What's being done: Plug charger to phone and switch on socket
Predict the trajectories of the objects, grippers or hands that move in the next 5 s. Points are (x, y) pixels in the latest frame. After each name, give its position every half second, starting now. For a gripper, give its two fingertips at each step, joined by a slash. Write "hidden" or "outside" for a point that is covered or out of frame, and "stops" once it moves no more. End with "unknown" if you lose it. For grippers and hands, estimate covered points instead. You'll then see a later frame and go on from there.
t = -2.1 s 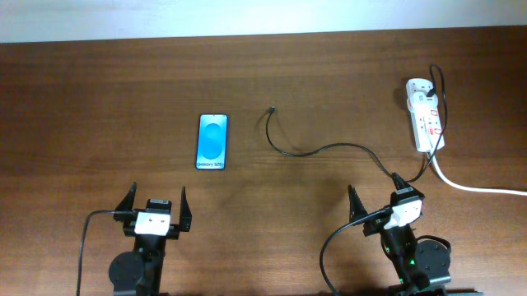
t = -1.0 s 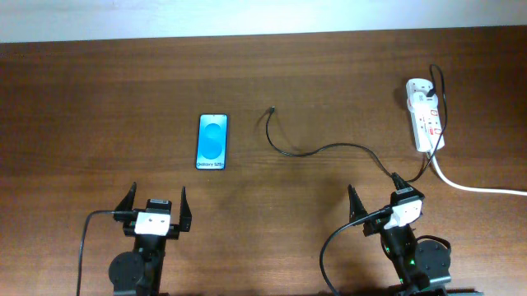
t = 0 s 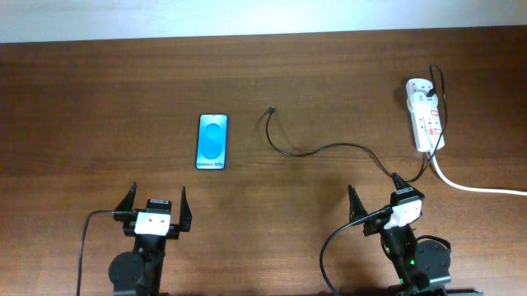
blue-screen Galaxy phone: (212, 141) (212, 141) (212, 141) (212, 141) (212, 141) (212, 141) (211, 142) (208, 143) (207, 141) (207, 127) (234, 118)
robot's left gripper: (136, 184)/(182, 188) (130, 186)/(176, 187) (134, 83)/(179, 90) (184, 78)/(221, 82) (195, 128)/(227, 128) (195, 132)/(231, 133) (191, 140)/(224, 138) (194, 141)/(221, 139) (194, 142)/(221, 140) (194, 124)/(222, 121) (231, 131)/(244, 104)
robot's right gripper: (351, 186)/(392, 174) (351, 186)/(392, 174) (356, 171)/(398, 161) (336, 100)/(376, 95) (333, 115)/(372, 112) (334, 125)/(372, 123) (334, 126)/(372, 124) (334, 126)/(372, 124) (334, 125)/(372, 123) (330, 124)/(367, 122) (285, 103)/(321, 111)

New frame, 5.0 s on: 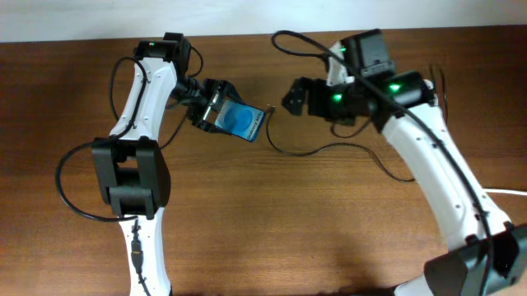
blue-screen Galaxy phone: (234, 118) (253, 122) (254, 122) (304, 112) (329, 86) (304, 71) (307, 57) (304, 48) (274, 39) (245, 30) (203, 42)
robot's left gripper: (231, 131)/(244, 104) (254, 135)/(266, 106) (255, 137)/(267, 108) (265, 102)/(265, 102) (272, 93)/(278, 76) (286, 68)/(296, 52) (307, 44)/(313, 24) (319, 42)/(323, 33) (320, 37)/(321, 35) (285, 18)/(285, 16) (202, 36)/(202, 34)
robot's right gripper: (285, 103)/(321, 111) (263, 118)/(283, 123) (264, 119)/(271, 120) (308, 98)/(308, 98) (349, 83)/(349, 84) (314, 77)/(314, 78) (317, 60)/(317, 60) (317, 55)/(316, 56) (318, 54)/(318, 54) (305, 54)/(307, 77) (304, 116)/(326, 120)

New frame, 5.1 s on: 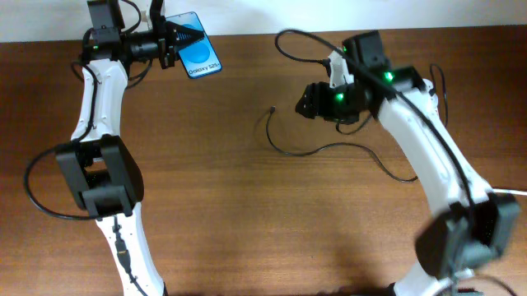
blue-screen Galaxy phone: (194, 45) (195, 47) (198, 47) (205, 48) (237, 52) (255, 44) (255, 44) (255, 44) (256, 45) stops
black charger cable: (369, 150) (369, 150) (368, 150) (370, 151) (375, 157) (351, 145) stops
robot's left gripper: (203, 37)/(203, 35) (204, 38)/(204, 37) (206, 38)/(206, 37) (212, 39)/(212, 38) (255, 47)/(255, 46) (265, 36)/(266, 35) (268, 36)/(268, 35) (273, 38)/(273, 37) (267, 36)/(267, 35) (272, 38)/(272, 37) (272, 38)/(272, 37)
robot's right gripper: (297, 109)/(320, 113) (262, 107)/(273, 114) (263, 112)/(271, 118) (268, 118)/(269, 118) (288, 129)/(288, 129) (254, 111)/(254, 111) (256, 106)/(256, 106) stops

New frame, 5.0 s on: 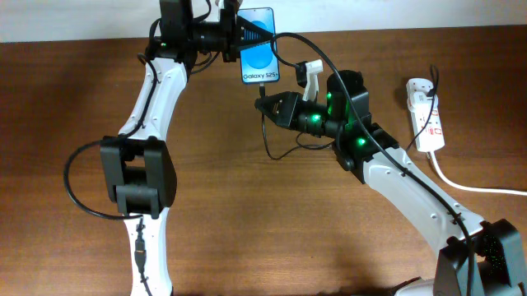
blue-screen Galaxy phone: (259, 46) (259, 46) (260, 46) (259, 51) (257, 80) (238, 120) (233, 131) (229, 133) (224, 134) stops
black charger cable: (352, 142) (353, 142) (353, 142) (352, 144) (351, 155) (349, 161) stops
robot's left gripper: (272, 38)/(272, 37) (272, 38)/(272, 37) (274, 38)/(274, 37) (275, 38)/(275, 37) (269, 60)/(269, 59) (248, 118)/(249, 117) (235, 129)/(244, 126) (214, 132)/(229, 129) (162, 64)/(196, 57) (154, 54)/(194, 46) (154, 54)/(194, 46)
robot's right gripper: (258, 103)/(258, 103) (258, 103)/(258, 103) (260, 101)/(261, 101) (264, 98)/(267, 100) (304, 131)/(315, 134) (317, 151)/(332, 154) (317, 152)/(333, 155) (312, 152)/(340, 157) (344, 113)/(378, 119) (460, 115)/(492, 139) (469, 112)/(494, 136)

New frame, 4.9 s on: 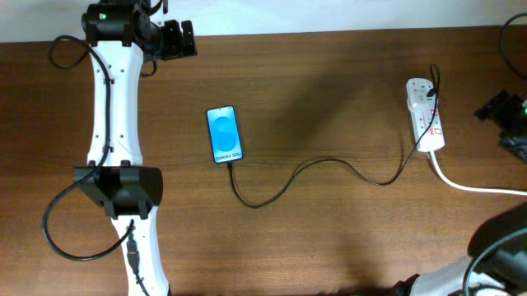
robot's right gripper: (474, 116)/(501, 142) (444, 107)/(473, 124) (444, 109)/(473, 127) (437, 111)/(464, 130) (433, 113)/(458, 133) (462, 91)/(499, 111) (372, 103)/(419, 105) (407, 146)/(465, 145) (408, 130)/(469, 122) (356, 184)/(398, 171) (354, 186)/(395, 173)

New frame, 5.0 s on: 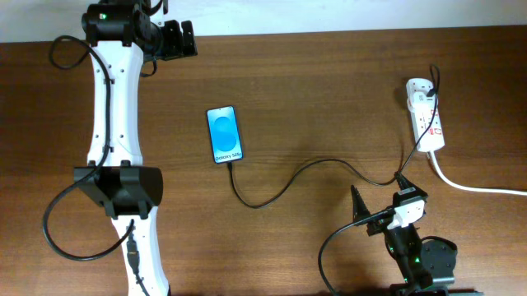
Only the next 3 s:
robot's left gripper: (155, 54)/(194, 46) (148, 55)/(189, 47) (125, 116)/(173, 115) (140, 178)/(186, 183) (144, 184)/(189, 189) stops

